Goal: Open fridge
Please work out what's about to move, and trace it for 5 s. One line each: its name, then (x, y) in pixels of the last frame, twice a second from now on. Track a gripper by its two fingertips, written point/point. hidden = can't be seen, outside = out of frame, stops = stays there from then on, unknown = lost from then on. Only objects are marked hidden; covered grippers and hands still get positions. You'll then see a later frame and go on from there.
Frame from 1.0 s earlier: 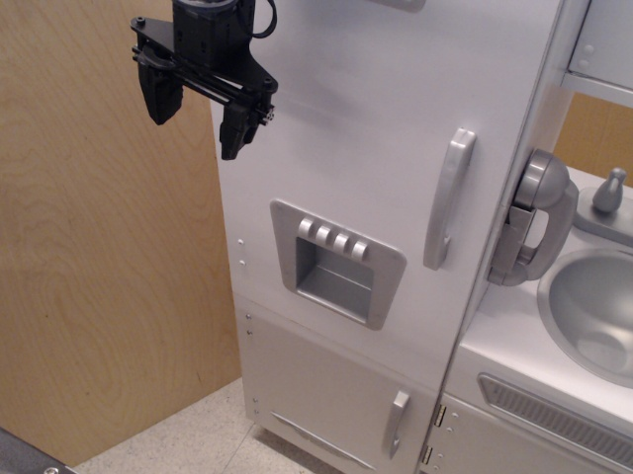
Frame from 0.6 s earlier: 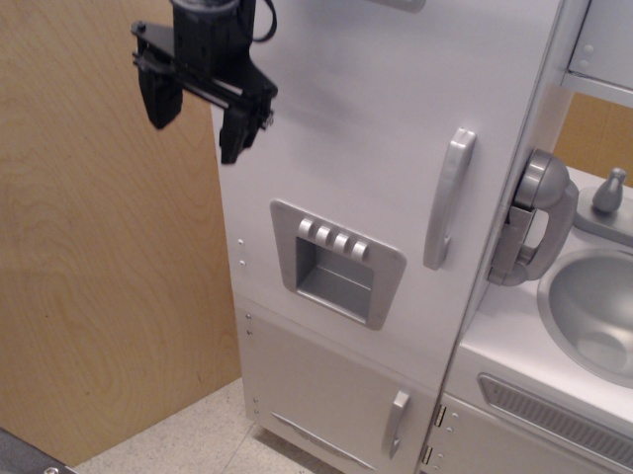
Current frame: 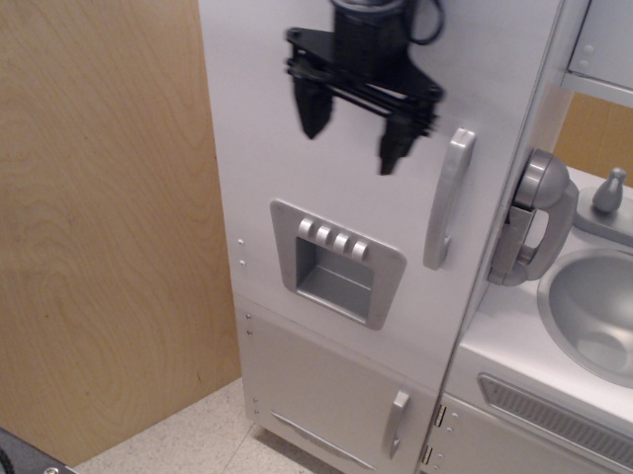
white upper fridge door: (360, 166) (360, 166) (360, 166) (360, 166) (350, 174) (339, 182) (332, 186) (332, 186) (332, 186) (312, 193) (241, 214)
black robot gripper: (312, 138)/(386, 174) (373, 156)/(452, 187) (384, 170)/(461, 200) (420, 185)/(456, 200) (392, 211)/(418, 225) (340, 226)/(376, 253) (343, 244)/(396, 295) (432, 271)/(496, 344) (488, 255)/(551, 322) (411, 238)/(472, 305) (281, 251)/(338, 320)

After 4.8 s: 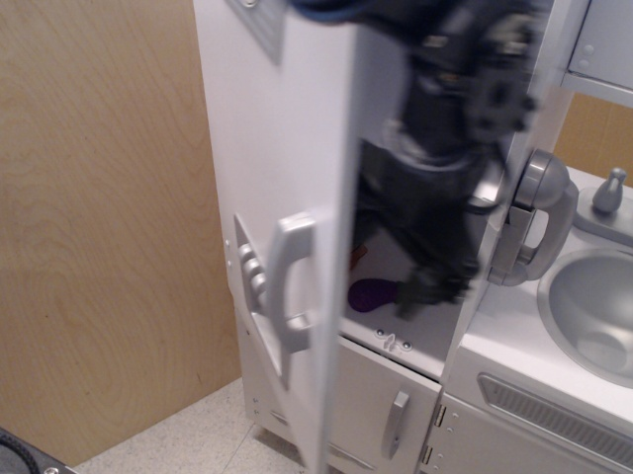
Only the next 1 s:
white upper fridge door: (281, 205) (192, 220) (141, 210)
black robot gripper: (342, 249)/(403, 317) (204, 242)/(257, 310) (125, 183)/(177, 240)

